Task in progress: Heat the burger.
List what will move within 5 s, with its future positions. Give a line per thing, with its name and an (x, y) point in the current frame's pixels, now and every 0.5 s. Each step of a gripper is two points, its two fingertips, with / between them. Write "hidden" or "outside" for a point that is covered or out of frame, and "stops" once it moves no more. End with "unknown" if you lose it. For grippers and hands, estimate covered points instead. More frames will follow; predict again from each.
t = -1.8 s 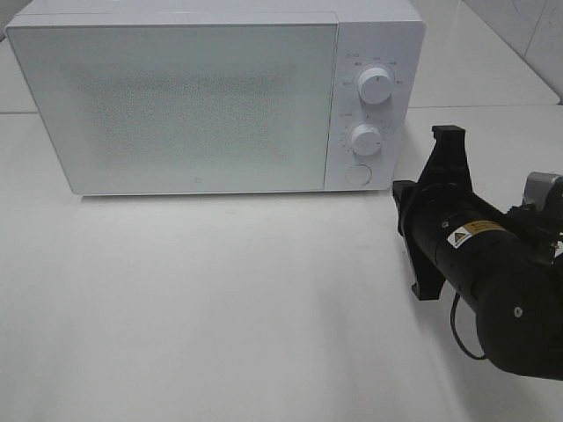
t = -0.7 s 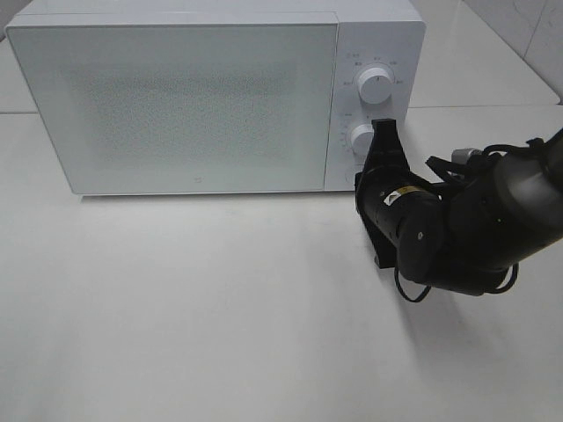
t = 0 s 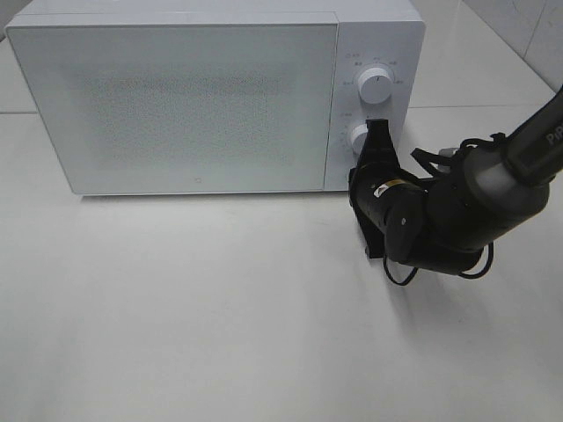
white microwave door: (185, 109) (185, 109) (184, 113) (180, 124) (126, 176) (108, 187) stops
right gripper: (357, 172)/(357, 179) (359, 174)/(359, 180) (357, 172)/(357, 178) (355, 171)/(355, 177) (355, 171)/(355, 177) (355, 164)/(355, 171) (349, 187)/(350, 194) (338, 205)/(339, 212) (319, 209)/(317, 217) (359, 235)/(356, 241) (372, 271)/(387, 274)

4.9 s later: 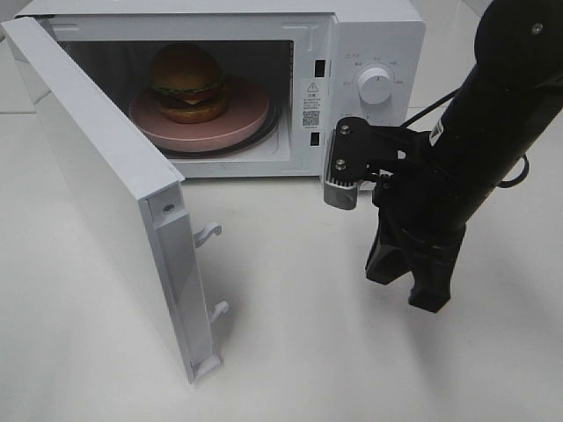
burger: (188, 84) (188, 84) (188, 84) (188, 84) (188, 84) (188, 84) (188, 84) (188, 84) (188, 84) (199, 82) (199, 88)
right gripper: (373, 274)/(387, 278) (369, 257)/(384, 258) (366, 240)/(382, 239) (344, 221)/(364, 217) (302, 199)/(323, 194) (268, 181)/(283, 178) (247, 169)/(252, 178) (242, 153)/(244, 179) (238, 139)/(241, 169) (239, 135)/(242, 156) (237, 139)/(239, 155)

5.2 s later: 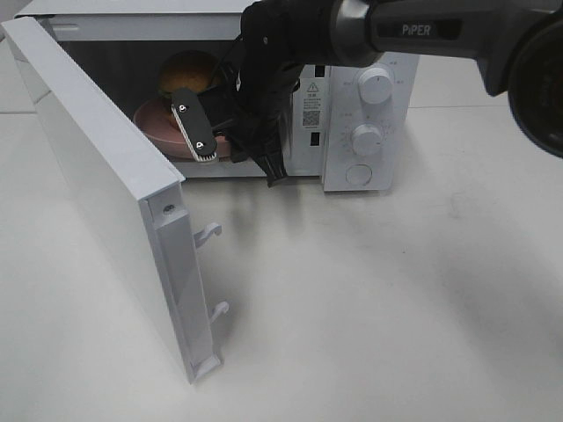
pink plate: (203, 123) (206, 145) (218, 147) (240, 167) (260, 173) (286, 181) (333, 197) (385, 211) (471, 199) (561, 178) (561, 167)
burger: (195, 91) (189, 116) (198, 121) (219, 133) (239, 133) (263, 135) (302, 144) (347, 149) (432, 128) (547, 116) hidden
right gripper: (236, 142)/(237, 158) (242, 161)/(242, 174) (260, 166)/(260, 178) (289, 185)/(289, 198) (314, 195)/(315, 207) (346, 212)/(351, 227) (394, 242)/(406, 261) (446, 266)/(460, 288) (523, 258)/(536, 284) outside outside

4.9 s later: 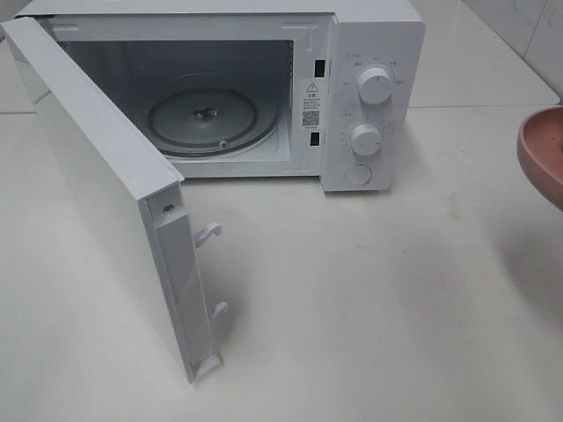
pink plate: (561, 167) hidden hidden hidden hidden hidden hidden (561, 316) stops
right gripper: outside outside outside (561, 330)/(561, 347) (557, 336)/(554, 355) (550, 344)/(543, 364) (554, 338)/(532, 362) (508, 324)/(481, 333) outside outside outside

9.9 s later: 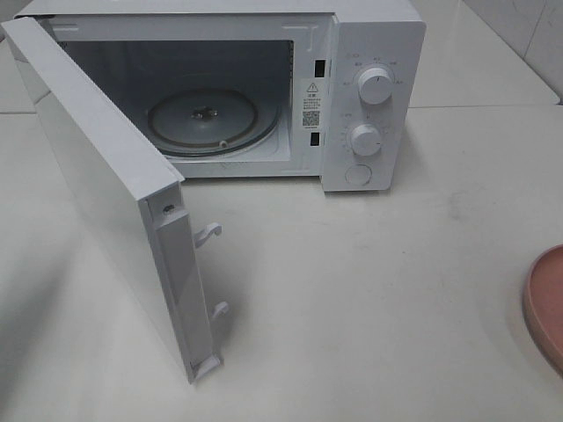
white microwave door: (108, 187) (113, 184) (157, 154) (178, 129) (183, 117) (185, 110) stops
left gripper: outside (65, 137)/(69, 145) (118, 127)/(122, 135) (170, 109)/(175, 115) (219, 95)/(225, 98) (261, 84)/(267, 87) (271, 106)/(279, 109) (272, 207)/(282, 212) (155, 206)/(164, 206) (37, 185)/(44, 180) outside

